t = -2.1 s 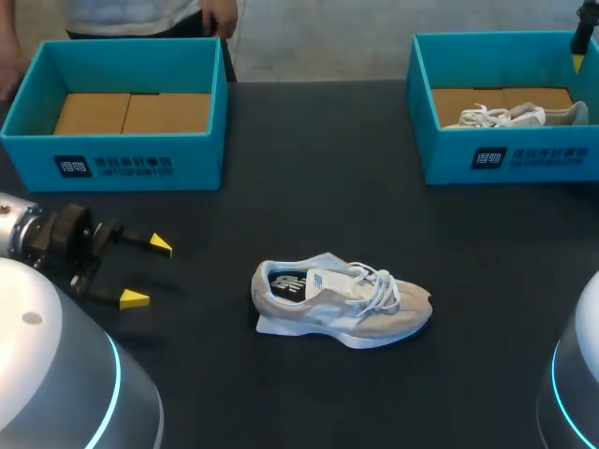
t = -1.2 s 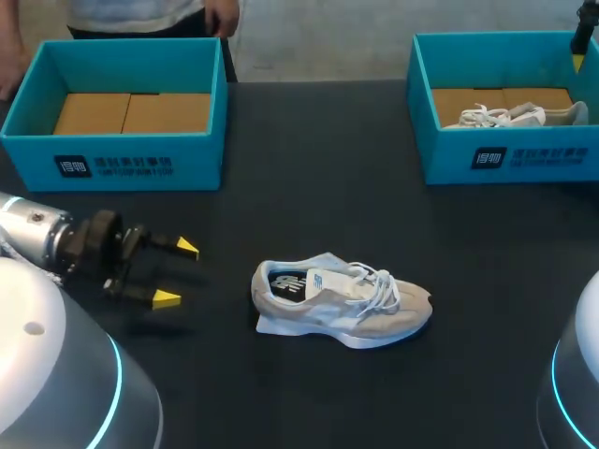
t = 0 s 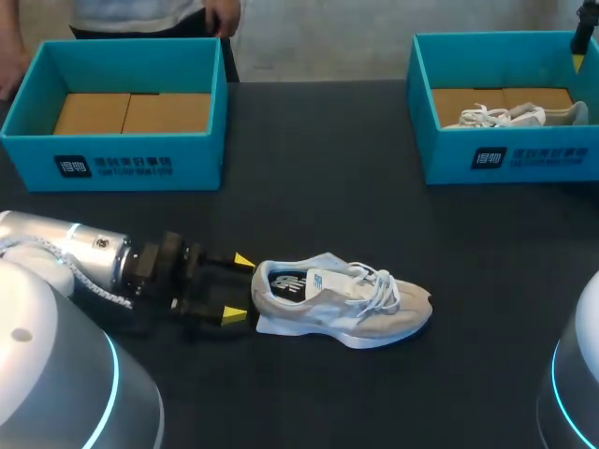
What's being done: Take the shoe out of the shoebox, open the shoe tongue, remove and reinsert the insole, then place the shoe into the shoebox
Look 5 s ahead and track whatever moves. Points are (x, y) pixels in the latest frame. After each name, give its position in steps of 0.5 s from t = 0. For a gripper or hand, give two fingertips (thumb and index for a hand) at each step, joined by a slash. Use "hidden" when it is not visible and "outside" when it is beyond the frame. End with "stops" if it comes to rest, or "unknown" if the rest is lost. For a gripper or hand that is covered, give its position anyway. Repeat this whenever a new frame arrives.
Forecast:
robot's left gripper: (253, 272)/(246, 312) (264, 275)/(257, 315) (275, 277)/(268, 318) (279, 276)/(272, 317) (283, 277)/(275, 318) (289, 279)/(280, 320) (296, 281)/(289, 322) stops
robot's right gripper: (579, 70)/outside (579, 70)/outside (579, 70)/outside (579, 70)/outside (579, 70)/outside (579, 70)/outside (579, 70)/outside (579, 70)/outside (580, 67)/outside (518, 77)/(572, 85) (512, 87)/(567, 98)

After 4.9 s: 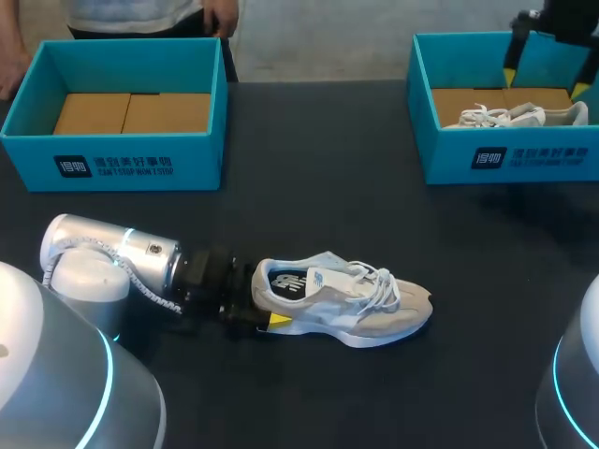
robot's right gripper: (512, 86)/(566, 97) (481, 100)/(535, 108) (431, 149)/(487, 161) (413, 168)/(470, 181) (357, 222)/(413, 233) (327, 255)/(384, 259) (305, 271)/(361, 269) (289, 279)/(342, 271) (294, 288)/(344, 275) (315, 287)/(362, 271) (326, 286)/(374, 271)

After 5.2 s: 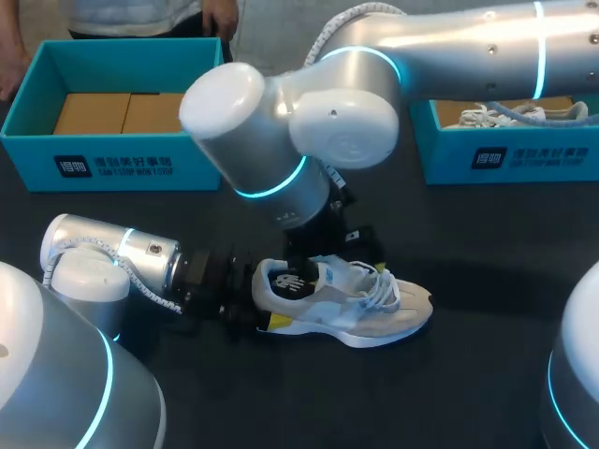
robot's right gripper: (328, 285)/(378, 272) (344, 286)/(368, 281) (341, 287)/(366, 283) (350, 281)/(352, 281) (389, 271)/(391, 271) (409, 278)/(413, 279) (395, 263)/(436, 282) (373, 244)/(422, 256) (348, 238)/(354, 237) (320, 240)/(320, 240) (314, 255)/(314, 255)

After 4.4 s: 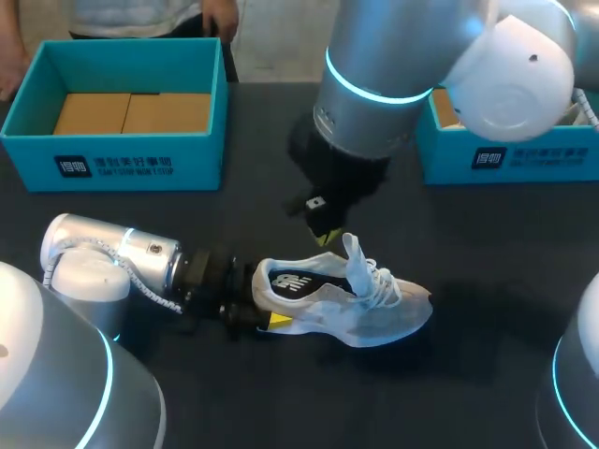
hand on the left: (27, 77)/(6, 99) (27, 77)/(6, 99) (27, 77)/(6, 99) (27, 77)/(6, 99) outside (9, 115)/(0, 128) stops
hand on the right: (207, 37)/(225, 43) (206, 37)/(224, 43) (205, 37)/(224, 42) (213, 40)/(232, 47) (250, 67)/(267, 78) (261, 117)/(294, 119) (270, 121)/(302, 122) (270, 122)/(304, 124) stops
robot's right gripper: (319, 241)/(319, 241) (319, 251)/(319, 251) (305, 256)/(305, 256) (300, 279)/(300, 279) (295, 283)/(295, 283) (295, 284)/(295, 284) (298, 282)/(298, 282) (316, 279)/(316, 279) (336, 278)/(336, 278) (336, 288)/(342, 273) (335, 293)/(341, 279)

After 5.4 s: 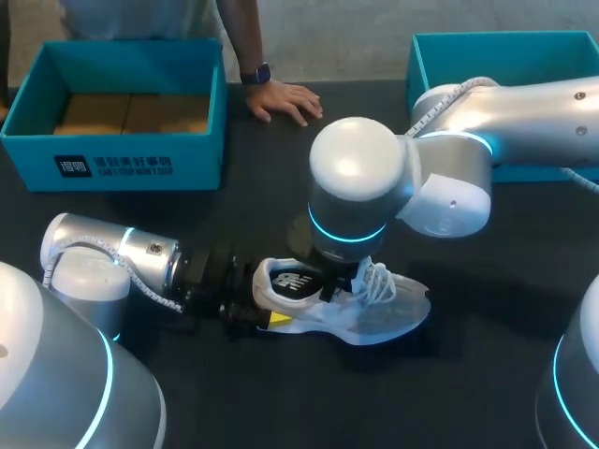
robot's right gripper: (335, 291)/(341, 275) (333, 293)/(339, 277) (333, 302)/(339, 289) (333, 303)/(334, 301) (331, 306)/(332, 304) (334, 298)/(335, 297) (343, 299)/(343, 297) (331, 298)/(335, 283) (325, 296)/(328, 280) (323, 288)/(326, 271) (314, 280)/(316, 266)

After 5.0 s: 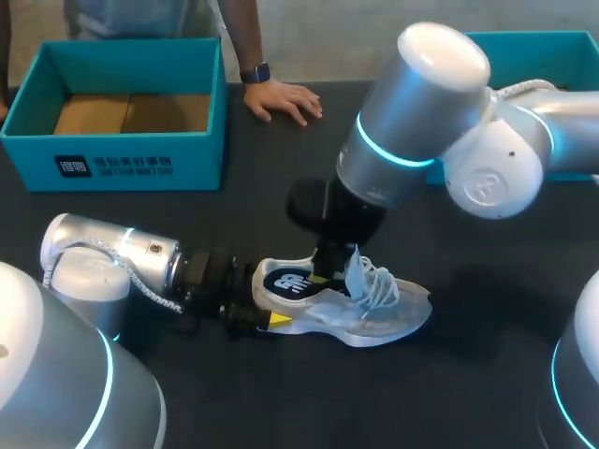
robot's right gripper: (314, 280)/(316, 266) (303, 285)/(304, 272) (300, 282)/(301, 268) (303, 269)/(303, 256) (299, 271)/(297, 258) (297, 278)/(295, 268) (288, 267)/(288, 267) (287, 270)/(285, 267) (298, 278)/(293, 269) (295, 283)/(291, 276) (289, 284)/(287, 280)

